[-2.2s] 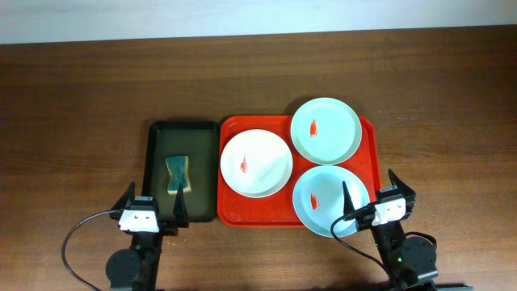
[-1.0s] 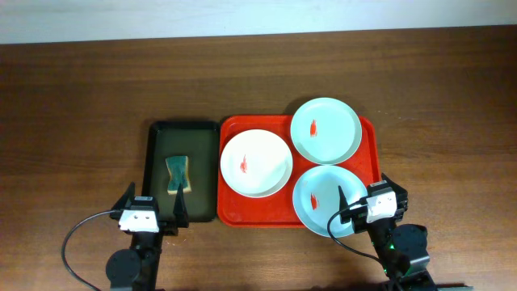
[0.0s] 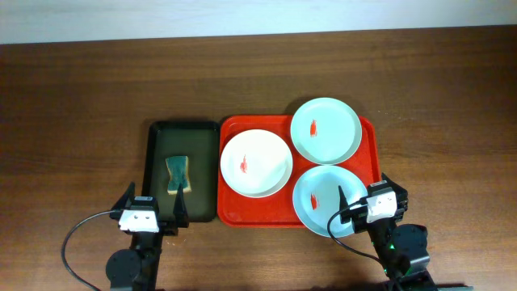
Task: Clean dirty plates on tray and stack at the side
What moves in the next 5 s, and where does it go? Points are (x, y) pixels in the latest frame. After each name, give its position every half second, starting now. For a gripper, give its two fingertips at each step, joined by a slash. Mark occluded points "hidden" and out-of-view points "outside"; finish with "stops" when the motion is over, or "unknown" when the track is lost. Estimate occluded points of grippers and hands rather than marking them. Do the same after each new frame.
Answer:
robot's left gripper: (135, 183)/(179, 185) (135, 183)/(179, 185) (135, 183)/(179, 185) (129, 197)/(175, 199) (109, 184)/(161, 183) (165, 163)/(165, 163) (151, 166)/(170, 162) (153, 171)/(170, 167) (152, 170)/(166, 167) (156, 166)/(164, 164) (173, 172)/(183, 171)
robot's right gripper: (341, 188)/(381, 176) (345, 183)/(387, 172) (346, 183)/(388, 171) (347, 179)/(388, 170) (349, 138)/(395, 131) (320, 145)/(332, 145) (287, 155)/(299, 155) (287, 159)/(296, 159) (291, 161)/(291, 161) stops

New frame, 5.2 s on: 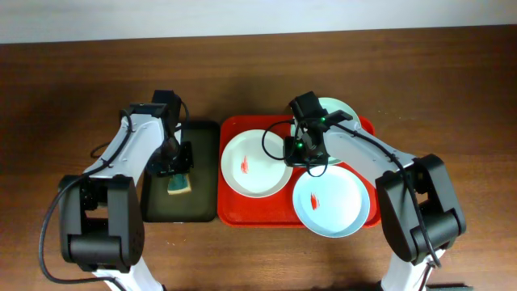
green and yellow sponge: (179, 175) (179, 175) (177, 172) (187, 166) (216, 162) (246, 158) (248, 151) (250, 143) (247, 149) (243, 156) (250, 161)
robot's left gripper: (174, 176)/(185, 174) (175, 176)/(183, 175) (180, 179)/(180, 179) (176, 161)/(176, 161) (222, 148)/(222, 148) (248, 153)/(248, 153) (250, 151)/(250, 151) (253, 143)/(253, 143) (248, 156)/(248, 156) (243, 161)/(243, 161) (256, 158)/(256, 158)

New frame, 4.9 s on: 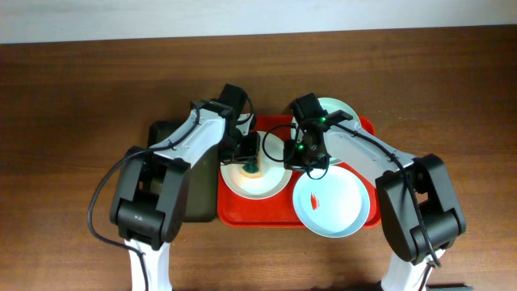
green and yellow sponge: (251, 162) (246, 159) (244, 165) (242, 164) (246, 161) (243, 162) (248, 168) (223, 167) (179, 170) (183, 200) (183, 198)
robot's left gripper: (256, 162)/(256, 162) (248, 160)/(248, 160) (248, 166)/(248, 166) (244, 154)/(244, 154) (264, 172)/(264, 172) (240, 167)/(240, 167) (242, 157)/(242, 157) (257, 178)/(257, 178) (180, 166)/(180, 166) (168, 200)/(196, 198) (132, 148)/(180, 139)

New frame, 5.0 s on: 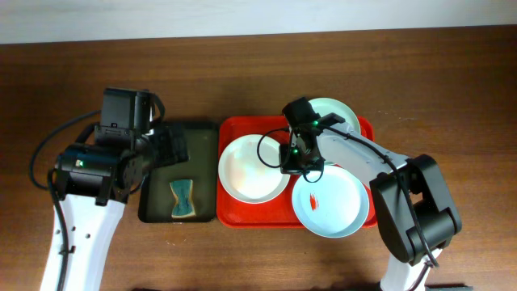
white plate: (254, 169) (256, 166) (234, 130) (189, 126) (178, 117) (180, 102) (182, 99) (182, 99) (188, 116) (248, 95) (406, 122)
robot's left gripper: (132, 148)/(180, 139) (91, 162)/(137, 142) (76, 174)/(121, 149) stops
robot's right gripper: (288, 171)/(288, 171) (291, 165)/(291, 165) (269, 131)/(269, 131) (227, 119)/(227, 119) (207, 109)/(207, 109) (201, 91)/(201, 91) (202, 91)/(202, 91) (202, 91)/(202, 91) (213, 110)/(213, 109) (295, 98)/(295, 98) (441, 142)/(441, 142)

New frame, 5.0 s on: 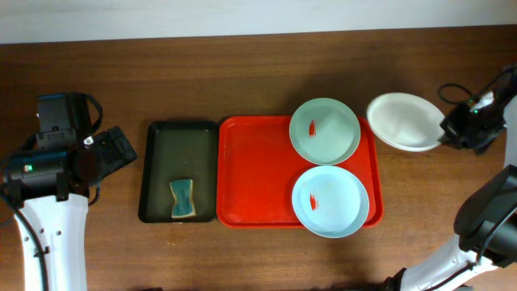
white plate: (406, 122) (418, 152) stops
light blue plate: (330, 201) (330, 201) (330, 201) (330, 201) (330, 201) (328, 198) (303, 187) (270, 179) stops
robot's left gripper: (76, 173)/(121, 148) (76, 173)/(121, 148) (76, 173)/(121, 148) (76, 173)/(121, 148) (76, 173)/(121, 148) (76, 173)/(121, 148) (76, 173)/(121, 148) (76, 173)/(121, 148) (89, 162)/(131, 138) (165, 175)/(182, 171) (178, 197)/(189, 195)
robot's right gripper: (441, 142)/(441, 142) (447, 175)/(448, 176) (420, 161)/(434, 171) (366, 183)/(382, 188) (362, 198)/(370, 200) (361, 198)/(369, 200) (330, 198)/(330, 198) (298, 183)/(308, 185) (297, 180)/(311, 182) stops

